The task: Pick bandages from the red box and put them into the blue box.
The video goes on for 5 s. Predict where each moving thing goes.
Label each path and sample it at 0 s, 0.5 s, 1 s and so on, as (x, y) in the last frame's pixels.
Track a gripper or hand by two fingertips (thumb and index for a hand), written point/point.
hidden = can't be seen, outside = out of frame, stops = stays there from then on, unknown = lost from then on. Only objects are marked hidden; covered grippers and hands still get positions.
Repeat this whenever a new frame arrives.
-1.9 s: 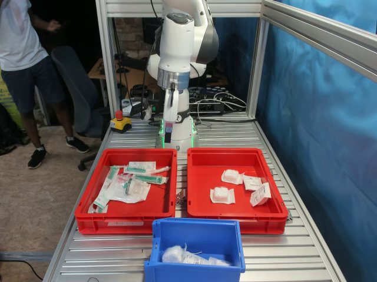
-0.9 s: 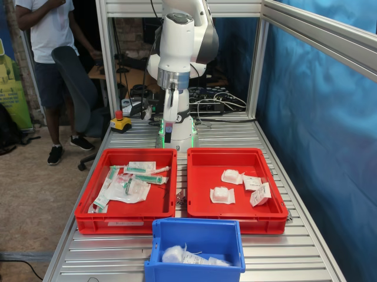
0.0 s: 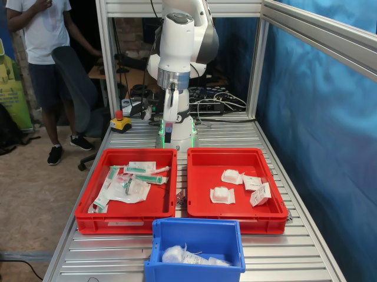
human hand on the left: (48, 0)/(52, 2) (47, 3)/(51, 6) (58, 22)/(62, 26) (41, 25)/(46, 30) (25, 27)/(31, 32) (11, 28)/(16, 33) (12, 28)/(18, 33) stops
human hand on the right: (101, 53)/(101, 58) (101, 52)/(99, 58) (64, 15)/(61, 21) (51, 26)/(49, 31) (39, 34)/(37, 39) (27, 37)/(25, 41) (29, 35)/(26, 39) (25, 32)/(23, 37) (24, 33)/(22, 38) (29, 36)/(27, 41) (32, 35)/(29, 40)
gripper: (168, 127)/(167, 138) (168, 127)/(167, 138) (168, 127)/(167, 138) (169, 127)/(168, 138) (184, 130)/(187, 142) (203, 145)/(207, 158) (219, 164)/(224, 178) (229, 169)/(237, 183) (234, 169)/(243, 183) (239, 171)/(249, 185) (242, 174)/(253, 188)

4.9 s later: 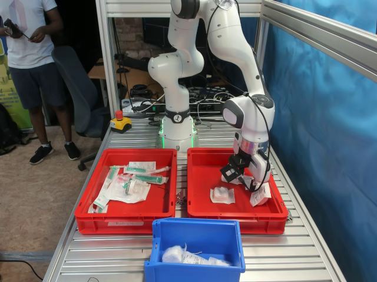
white bandage packet: (252, 183) (252, 183) (252, 183) (253, 183) (251, 184) (247, 185) (245, 186) (242, 186) (238, 184) (240, 176) (243, 166)
human hand on the left: (14, 28)/(19, 33) (13, 28)/(19, 33) (11, 29)/(17, 34) (10, 29)/(15, 35) (13, 29)/(18, 34) (25, 25)/(29, 31) (27, 24)/(31, 31) (28, 24)/(32, 31) (24, 26)/(28, 32) (18, 26)/(23, 34) (24, 25)/(29, 31)
human hand on the right: (32, 35)/(29, 40) (30, 33)/(27, 38) (27, 33)/(24, 38) (25, 34)/(23, 39) (29, 36)/(27, 40) (43, 36)/(41, 41) (42, 31)/(40, 36) (40, 27)/(38, 33) (35, 30)/(33, 35) (33, 30)/(31, 35) (40, 27)/(38, 32)
gripper: (242, 174)/(252, 187) (244, 173)/(255, 187) (249, 173)/(260, 186) (249, 177)/(261, 190) (249, 177)/(260, 190) (245, 179)/(256, 192) (245, 183)/(251, 191) (245, 187)/(247, 189) (242, 186)/(243, 188) (245, 181)/(247, 182) (250, 175)/(251, 176)

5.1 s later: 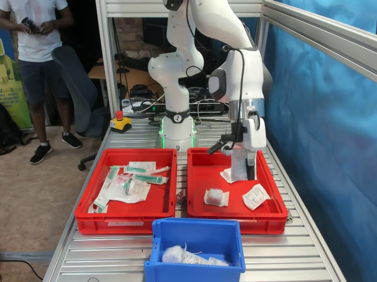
white bandage packet: (244, 164) (226, 157) (204, 155) (182, 172) (171, 187) (183, 187) (187, 187) (190, 187) (180, 234) (183, 254) (194, 254)
human hand on the left: (25, 25)/(31, 30) (17, 26)/(23, 31) (4, 34)/(6, 38) outside outside outside outside outside (10, 19)/(16, 25) (9, 17)/(14, 23) (7, 13)/(10, 20)
human hand on the right: (41, 26)/(39, 32) (27, 24)/(26, 30) (38, 41)/(42, 45) (51, 52)/(61, 58) (50, 53)/(60, 58) (49, 53)/(60, 58) (49, 53)/(60, 58) (49, 53)/(60, 58) (50, 52)/(60, 57) stops
gripper: (249, 173)/(250, 174) (233, 168)/(233, 168) (212, 163)/(212, 163) (186, 184)/(185, 185) (176, 199)/(175, 200) (189, 199)/(188, 200) (192, 199)/(192, 200) (195, 199)/(194, 200) (197, 199)/(197, 200) (198, 198)/(196, 201) (199, 196)/(195, 203)

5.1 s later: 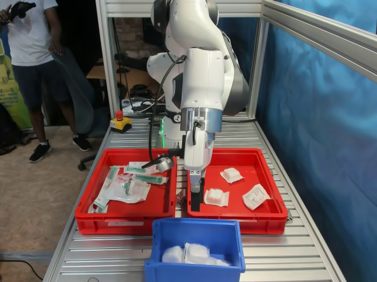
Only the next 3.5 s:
human hand on the left: (6, 12)/(9, 19) (9, 21)/(12, 29) (12, 31)/(15, 40) (11, 32)/(13, 41) outside (11, 12)/(15, 21) (29, 6)/(33, 14) (15, 8)/(19, 14)
human hand on the right: (50, 50)/(58, 55) (38, 36)/(41, 40) (18, 31)/(21, 35) (9, 32)/(11, 36) (7, 25)/(6, 29) (21, 12)/(15, 14) (41, 2)/(34, 4) (57, 2)/(58, 4)
gripper: (199, 196)/(195, 203) (215, 194)/(214, 201) (215, 184)/(217, 190) (208, 165)/(209, 176) (200, 157)/(202, 169) (177, 151)/(177, 163) (157, 139)/(157, 149) (157, 139)/(157, 150)

